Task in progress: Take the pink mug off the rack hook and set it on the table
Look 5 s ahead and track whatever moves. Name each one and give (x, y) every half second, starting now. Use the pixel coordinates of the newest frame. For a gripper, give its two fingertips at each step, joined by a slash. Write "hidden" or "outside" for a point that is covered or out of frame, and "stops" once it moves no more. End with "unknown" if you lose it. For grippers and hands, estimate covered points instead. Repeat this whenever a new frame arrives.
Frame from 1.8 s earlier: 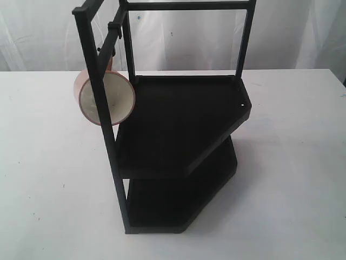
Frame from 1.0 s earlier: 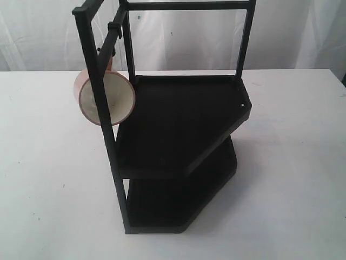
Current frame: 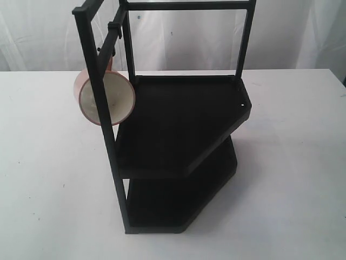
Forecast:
pink mug: (105, 96) (105, 96) (105, 96) (105, 96) (105, 96) (104, 95) (100, 92) (98, 91) (97, 89) (95, 88) (96, 86)
robot's left gripper: outside outside outside (41, 93)/(50, 99) (73, 73)/(95, 87) (71, 75)/(95, 90) (60, 65)/(86, 81) (58, 65)/(82, 85) (67, 73)/(73, 77) stops

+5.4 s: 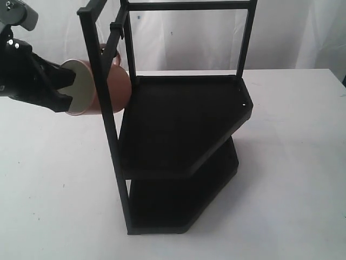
pink mug: (96, 85) (66, 55) (64, 74) (71, 110) (64, 146) (62, 135) (73, 116) (83, 114) (93, 136) (93, 142) (98, 145)
black two-tier rack: (171, 129) (182, 132) stops
robot's left gripper: (66, 71)/(71, 75) (28, 36)/(35, 40) (25, 59)/(31, 62) (16, 113)/(22, 115) (32, 120)/(37, 122) (47, 125)/(51, 127) (61, 94)/(65, 96) (66, 104)/(71, 105) (81, 129)/(85, 130) (76, 132)/(80, 134) (83, 132)/(87, 134)

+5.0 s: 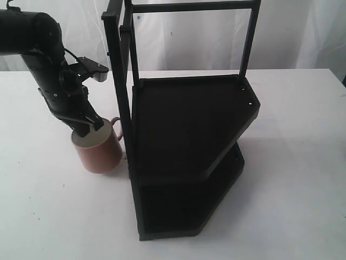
robot's left gripper: (83, 132)/(87, 134) (87, 132)/(91, 134) (85, 132)/(93, 136) (80, 124)/(95, 132) (13, 100)/(15, 100) outside outside outside outside outside outside

